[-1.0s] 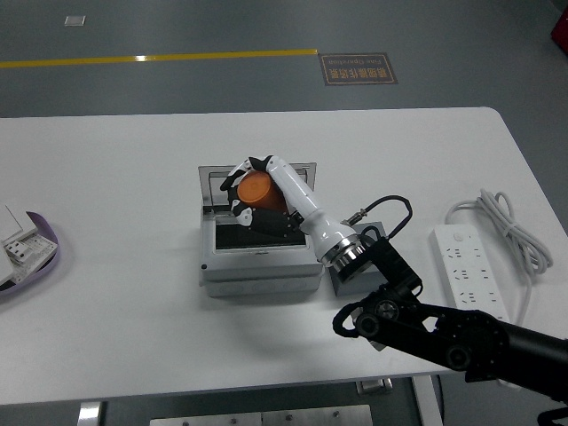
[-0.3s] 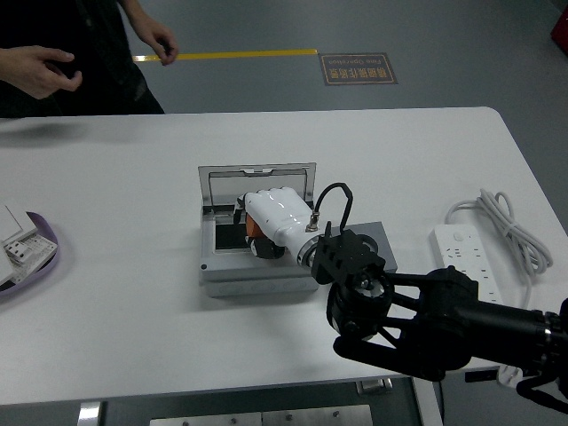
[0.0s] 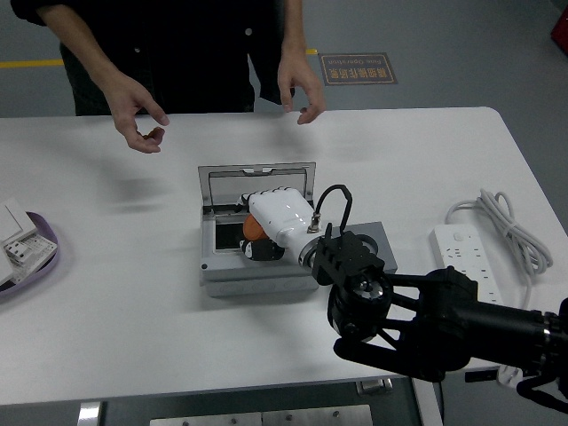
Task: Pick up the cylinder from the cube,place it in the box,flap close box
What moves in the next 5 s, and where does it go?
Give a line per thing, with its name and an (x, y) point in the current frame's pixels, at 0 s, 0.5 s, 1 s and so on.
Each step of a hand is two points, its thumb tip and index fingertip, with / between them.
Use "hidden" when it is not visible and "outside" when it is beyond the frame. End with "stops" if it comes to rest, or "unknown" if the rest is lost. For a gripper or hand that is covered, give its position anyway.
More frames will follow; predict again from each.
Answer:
orange cylinder: (258, 230) (238, 244) stops
transparent box lid: (257, 185) (257, 185) (257, 186) (259, 198) (260, 215) (261, 223) stops
white and black robot hand: (241, 243)/(236, 210) (220, 229)/(228, 184) (233, 166)/(248, 124) (231, 206)/(239, 169) (241, 220)/(244, 194) (300, 171)/(301, 152) (400, 133)/(406, 116) (444, 134)/(451, 117) (458, 137)/(469, 120) stops
human hand on the left: (167, 122)/(158, 150) (228, 164)/(202, 212) (233, 165)/(202, 209) (233, 176)/(200, 221) (172, 126)/(145, 168) (12, 51)/(20, 75) outside outside outside outside outside
human hand on the right: (288, 110)/(300, 122) (279, 163)/(319, 200) (284, 164)/(318, 209) (286, 168)/(320, 198) (270, 139)/(291, 156) (145, 100)/(152, 110) outside outside outside outside outside

